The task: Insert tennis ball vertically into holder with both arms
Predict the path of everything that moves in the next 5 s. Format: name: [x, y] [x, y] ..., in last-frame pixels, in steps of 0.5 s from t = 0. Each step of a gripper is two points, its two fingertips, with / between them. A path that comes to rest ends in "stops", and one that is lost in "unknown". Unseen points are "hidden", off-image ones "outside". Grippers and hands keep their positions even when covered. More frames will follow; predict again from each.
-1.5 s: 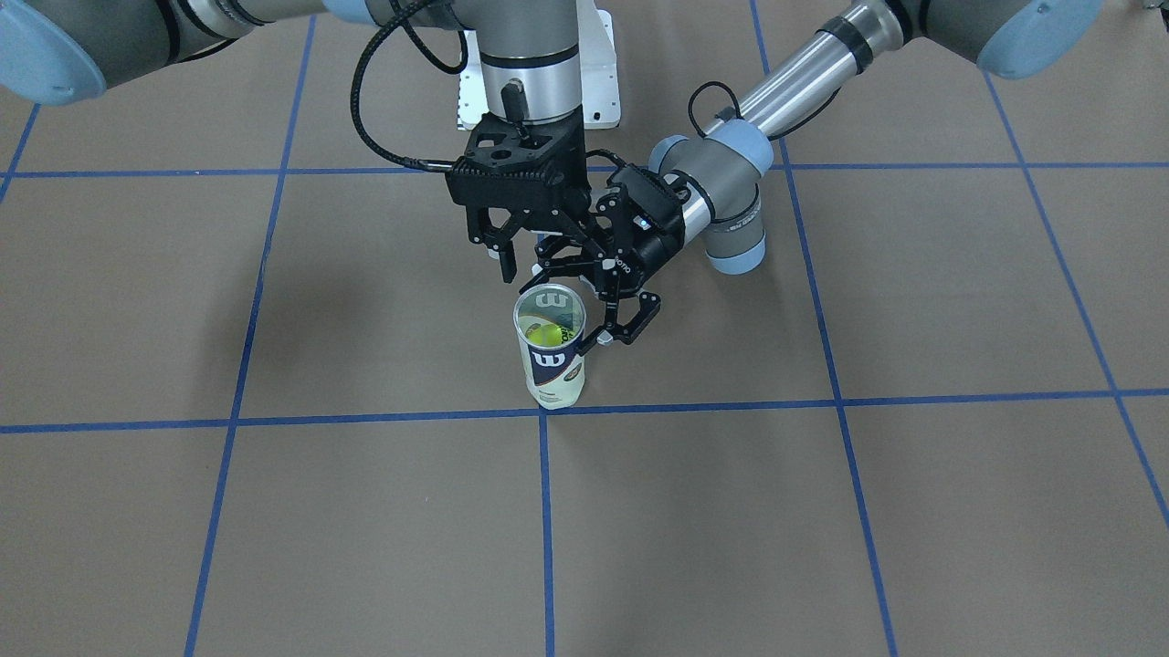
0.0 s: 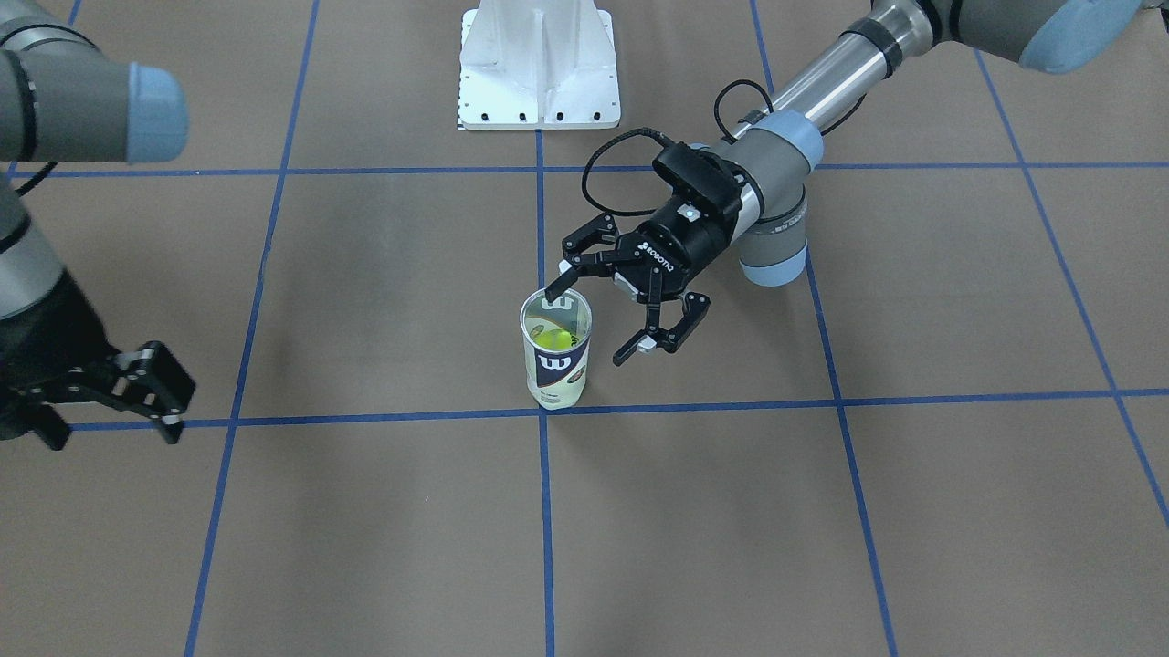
robot's left gripper: [615, 359]/[552, 301] [750, 415]/[678, 356] [958, 453]/[874, 391] [1152, 478]/[1055, 413] outside/[1120, 423] outside outside outside outside outside outside
robot's right gripper: [182, 438]/[76, 442] outside outside outside outside outside outside outside outside outside outside

